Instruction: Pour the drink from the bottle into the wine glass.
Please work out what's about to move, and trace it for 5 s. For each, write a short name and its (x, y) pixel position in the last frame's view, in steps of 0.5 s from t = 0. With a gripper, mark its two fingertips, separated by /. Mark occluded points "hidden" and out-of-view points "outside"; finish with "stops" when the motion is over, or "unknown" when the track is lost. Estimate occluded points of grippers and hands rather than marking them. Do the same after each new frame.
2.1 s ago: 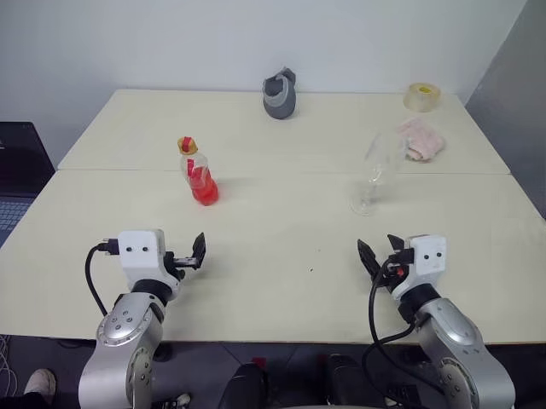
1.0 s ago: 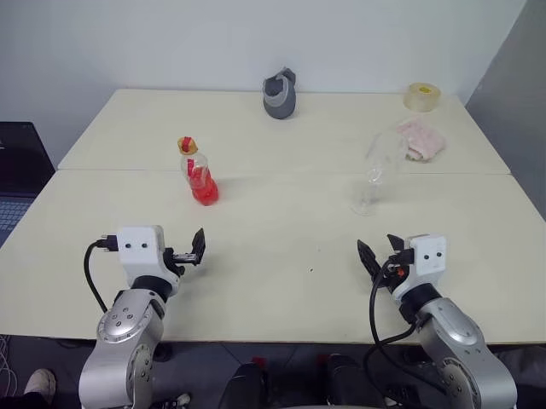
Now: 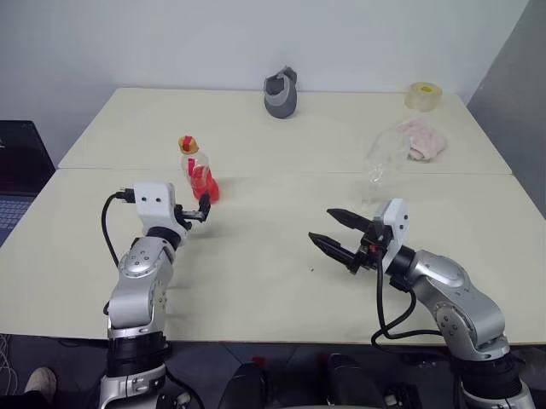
plastic bottle of red drink: (199, 174) (199, 174) (200, 174) (206, 176) (228, 182) (279, 188) (288, 192) (278, 212) (268, 230) (264, 209) (268, 199)
yellow bottle cap with red stripe: (187, 145) (187, 145) (188, 145) (195, 147) (222, 152) (279, 157) (291, 159) (280, 177) (270, 193) (261, 170) (265, 161)
left gripper: (169, 190)/(207, 192) (176, 178)/(212, 180) (187, 168)/(221, 170) (194, 162)/(219, 164) (219, 168)/(242, 173) (277, 174)/(297, 185) (287, 177)/(307, 189) (287, 198)/(301, 212) (286, 216)/(294, 232) (278, 193)/(287, 206) (279, 184)/(290, 196)
right gripper: (308, 233)/(327, 210) (308, 233)/(328, 211) (306, 232)/(326, 210) (305, 225)/(326, 203) (293, 192)/(317, 171) (263, 156)/(285, 137) (266, 152)/(281, 140) (258, 175)/(263, 160) (253, 197)/(249, 178) (277, 187)/(281, 153) (264, 166)/(270, 143)

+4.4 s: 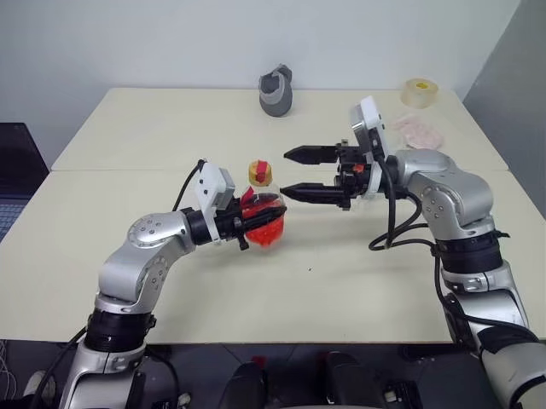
plastic bottle of red drink: (264, 210) (267, 201) (271, 191) (268, 199) (256, 227) (249, 193) (257, 181) (259, 184) (258, 190) (260, 187) (262, 187)
yellow bottle cap with red stripe: (260, 172) (264, 163) (268, 154) (266, 162) (255, 190) (244, 156) (254, 144) (258, 147) (256, 154) (258, 152) (261, 149)
left gripper: (277, 195)/(287, 208) (279, 186)/(290, 198) (281, 177)/(293, 189) (279, 185)/(291, 197) (273, 212)/(282, 226) (259, 179)/(272, 190) (265, 170)/(280, 180) (268, 172)/(282, 181) (266, 178)/(280, 188) (267, 176)/(282, 187) (270, 176)/(284, 186)
right gripper: (280, 191)/(283, 155) (266, 170)/(273, 145) (253, 150)/(262, 134) (252, 154)/(258, 138) (265, 188)/(258, 156) (260, 164)/(276, 129) (239, 150)/(263, 118) (235, 147)/(259, 115) (282, 153)/(304, 124) (262, 172)/(279, 139) (240, 160)/(258, 130)

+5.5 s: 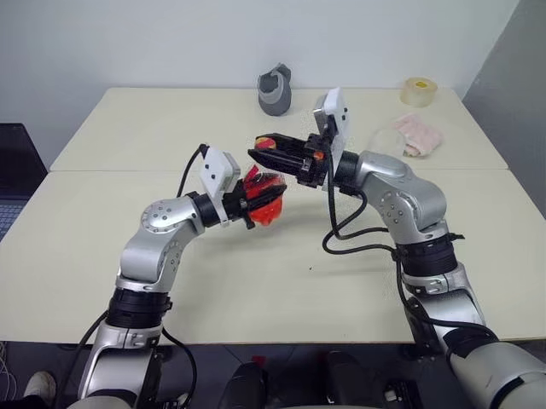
plastic bottle of red drink: (264, 187) (268, 188) (268, 187) (269, 189) (271, 191) stops
yellow bottle cap with red stripe: (265, 147) (270, 148) (270, 149) (270, 153) (271, 156) (272, 158) (273, 155) stops
right gripper: (247, 152)/(256, 137) (253, 152)/(260, 139) (238, 160)/(251, 135) (239, 150)/(249, 132) (240, 140)/(248, 129) (242, 129)/(244, 126) (247, 121)/(248, 119) (250, 118)/(255, 113) (253, 147)/(265, 126) (251, 151)/(263, 132) (251, 145)/(259, 131)

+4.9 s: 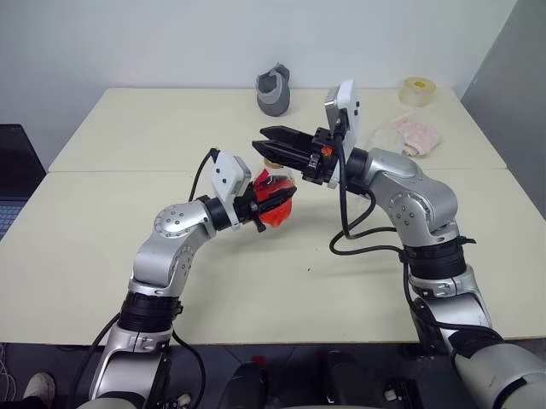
plastic bottle of red drink: (275, 190) (272, 199) (269, 207) (266, 216) (264, 222) (274, 215) (267, 210) (223, 184) (169, 177) (170, 184) (170, 185)
yellow bottle cap with red stripe: (275, 153) (273, 156) (300, 172) (335, 192) (374, 222) (379, 231) (381, 235) hidden hidden hidden hidden
left gripper: (283, 177)/(297, 187) (284, 184)/(297, 195) (281, 192)/(294, 204) (278, 200)/(290, 212) (276, 207)/(289, 219) (285, 201)/(298, 212) (273, 195)/(289, 203) (216, 171)/(240, 175) (154, 166)/(181, 165) (155, 171)/(190, 170) (154, 187)/(194, 186)
right gripper: (252, 143)/(260, 130) (249, 150)/(255, 136) (277, 167)/(284, 154) (314, 186)/(321, 175) (357, 215)/(368, 209) (364, 222)/(384, 217) (347, 239)/(373, 223) (293, 226)/(317, 192) (270, 214)/(293, 184) (271, 207)/(296, 178) (272, 208)/(298, 180)

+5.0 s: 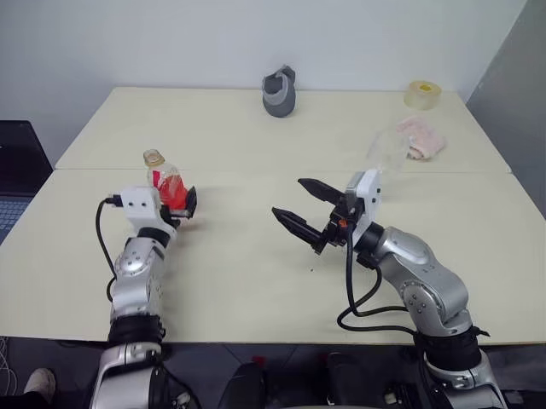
clear wine glass: (379, 170) (379, 170) (379, 170) (379, 170) (379, 169) (321, 140) (267, 168) (271, 181) stops
left gripper: (154, 187)/(194, 186) (178, 228)/(214, 233) (218, 239)/(248, 262) (231, 233)/(259, 261) (227, 231)/(256, 256) (192, 249)/(225, 265) (156, 276)/(198, 286) (154, 265)/(196, 274) (140, 237)/(181, 240) (142, 203)/(182, 208) (148, 181)/(187, 184)
right gripper: (272, 208)/(298, 180) (293, 226)/(319, 201) (336, 212)/(364, 198) (350, 191)/(380, 185) (357, 185)/(369, 183) (299, 157)/(308, 153) (255, 192)/(263, 186) (266, 205)/(281, 193) (290, 233)/(305, 210) (276, 251)/(288, 217) (278, 242)/(292, 210)

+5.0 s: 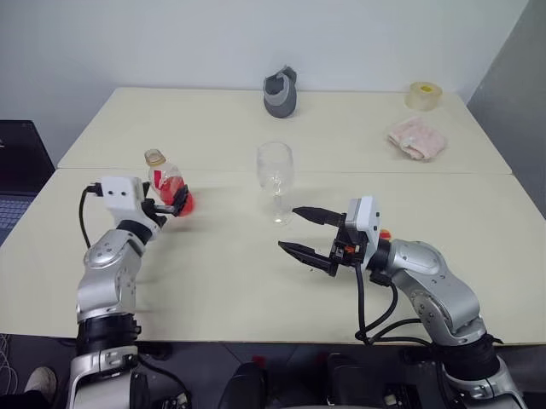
plastic bottle of red drink: (170, 185) (170, 185) (177, 178) (213, 140) (226, 129) (232, 127) (239, 123) (241, 118) (240, 113) (240, 106) (237, 103)
left gripper: (148, 181)/(187, 184) (157, 177)/(194, 180) (165, 168)/(189, 171) (208, 133)/(228, 142) (226, 121)/(237, 138) (235, 113)/(237, 135) (245, 109)/(239, 131) (253, 107)/(241, 128) (249, 103)/(236, 123) (249, 95)/(235, 115) (247, 92)/(233, 112)
right gripper: (278, 242)/(292, 210) (280, 239)/(295, 207) (283, 229)/(299, 200) (288, 192)/(308, 168) (285, 177)/(307, 155) (281, 170)/(304, 149) (281, 169)/(303, 147) stops

